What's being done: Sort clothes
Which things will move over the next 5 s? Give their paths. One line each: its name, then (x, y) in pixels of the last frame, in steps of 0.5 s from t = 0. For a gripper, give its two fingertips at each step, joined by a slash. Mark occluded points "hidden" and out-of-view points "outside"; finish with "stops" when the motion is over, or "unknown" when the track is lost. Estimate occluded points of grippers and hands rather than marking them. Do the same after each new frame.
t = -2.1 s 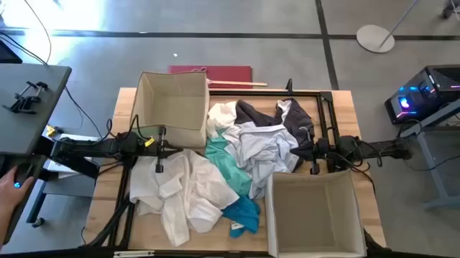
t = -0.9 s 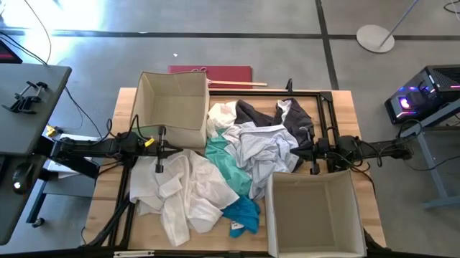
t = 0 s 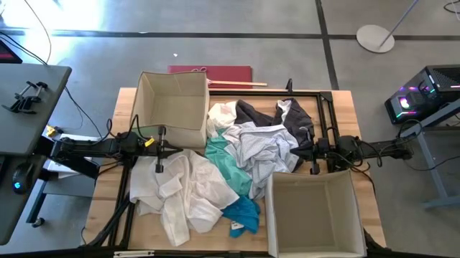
teal shirt: (227, 163) (227, 163) (227, 163) (227, 163) (227, 163) (227, 163) (227, 163) (227, 161) (223, 145) (209, 111) (176, 74)
light grey garment: hidden hidden hidden hidden hidden hidden hidden hidden hidden (218, 141) (189, 93)
robot's left gripper: (183, 151)/(183, 151) (183, 150)/(183, 150) (160, 139)/(160, 139) (194, 132)/(194, 132) (215, 128)/(215, 128) (225, 159)/(225, 159) (235, 172)/(231, 181) (237, 173)/(235, 178) (245, 156)/(245, 156) (199, 78)/(199, 78) (146, 18)/(146, 18)

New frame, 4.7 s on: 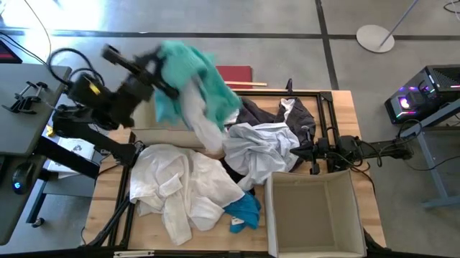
teal shirt: (194, 82) (163, 68) (175, 87) (175, 91) (176, 96) (173, 107) (172, 112) (173, 110) stops
light grey garment: (200, 116) (182, 78) (195, 90) (195, 97) (194, 103) (193, 110) stops
robot's left gripper: (166, 41)/(166, 41) (156, 36)/(156, 36) (179, 62)/(179, 62) (176, 66)/(176, 66) (170, 60)/(170, 60) (175, 95)/(175, 95) (180, 119)/(180, 119) (176, 107)/(179, 111) (178, 98)/(182, 105) (189, 155)/(185, 163) (175, 174)/(175, 181)

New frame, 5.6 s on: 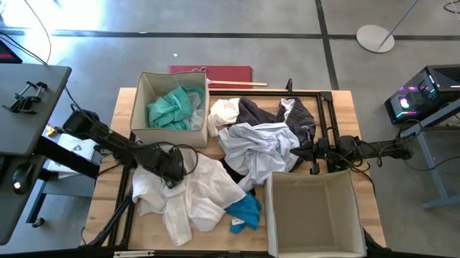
white shirt: (185, 189) (186, 191) (189, 182) (151, 110) (146, 128) (170, 157) (213, 195) (216, 208) (216, 210) (214, 210) (211, 199)
bright blue garment: (241, 208) (241, 208) (241, 208) (241, 208) (241, 208) (241, 208) (241, 208) (241, 208) (241, 208) (241, 208) (239, 197)
robot's left gripper: (167, 164)/(171, 172) (177, 163)/(178, 163) (172, 119)/(172, 119) (74, 40)/(74, 40) (87, 35)/(87, 35) (140, 116)/(140, 116) (182, 152)/(182, 152) (199, 199)/(199, 200) (221, 197)/(215, 207) (223, 198)/(214, 210) (214, 188)/(212, 190)

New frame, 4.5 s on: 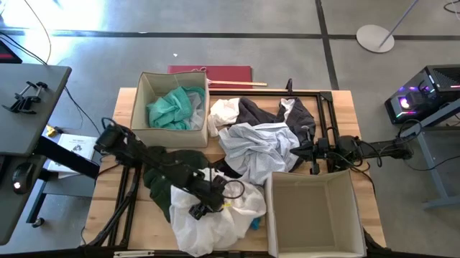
white shirt: (214, 210) (211, 199) (215, 165) (178, 91) (150, 80) (166, 102) (169, 110) (173, 108) stops
bright blue garment: (241, 208) (239, 197) stops
robot's left gripper: (223, 198)/(214, 210) (214, 188)/(212, 190) (219, 159)/(219, 159) (141, 58)/(142, 59) (115, 58)/(115, 58) (156, 86)/(156, 86) (176, 109)/(177, 110) (181, 108)/(183, 111) (173, 89)/(178, 96) (179, 116)/(179, 116) (174, 102)/(174, 102)

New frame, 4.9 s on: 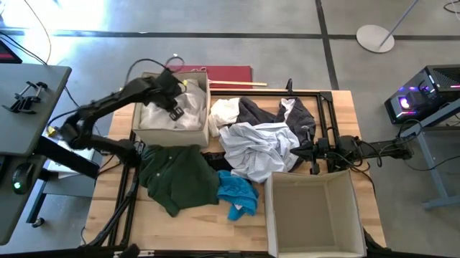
light blue striped shirt: (259, 150) (259, 150) (259, 150) (259, 150) (259, 150) (259, 150) (259, 151) (257, 151) (246, 126) (242, 112) (245, 115)
robot's left gripper: (174, 105)/(175, 106) (180, 105)/(181, 105) (182, 107)/(182, 108) (182, 96)/(182, 96) (181, 96)/(184, 101) (181, 97)/(186, 106) (188, 111)/(190, 119) (189, 114)/(190, 124) (184, 113)/(187, 124) (201, 113)/(203, 125) (228, 101)/(232, 120)
robot's right gripper: (290, 151)/(290, 151) (290, 151)/(290, 151) (290, 149)/(290, 149) (306, 119)/(306, 119) (301, 124)/(301, 124) (260, 129)/(260, 128) (258, 148)/(261, 136) (250, 153)/(251, 149) (248, 105)/(248, 104) (255, 73)/(255, 72) (243, 88)/(244, 88)

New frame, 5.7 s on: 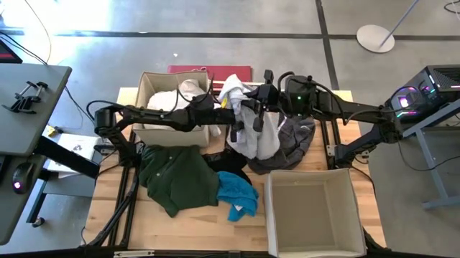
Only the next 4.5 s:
light blue striped shirt: (249, 120) (232, 113) (186, 84) (177, 97) (177, 106) stops
robot's left gripper: (257, 111)/(258, 122) (247, 111)/(247, 111) (168, 49)/(169, 50) (185, 97)/(186, 98) (195, 118)/(195, 120) (183, 105)/(185, 112) (188, 97)/(191, 101) (182, 106)/(183, 108) (176, 97)/(177, 99) (181, 99)/(182, 101)
robot's right gripper: (237, 98)/(237, 97) (257, 99)/(264, 87) (270, 100)/(280, 88) (264, 105)/(273, 93) (264, 114)/(272, 101) (262, 123)/(269, 109) (263, 129)/(270, 115) (227, 140)/(230, 126) (217, 130)/(223, 121) (210, 134)/(213, 129)

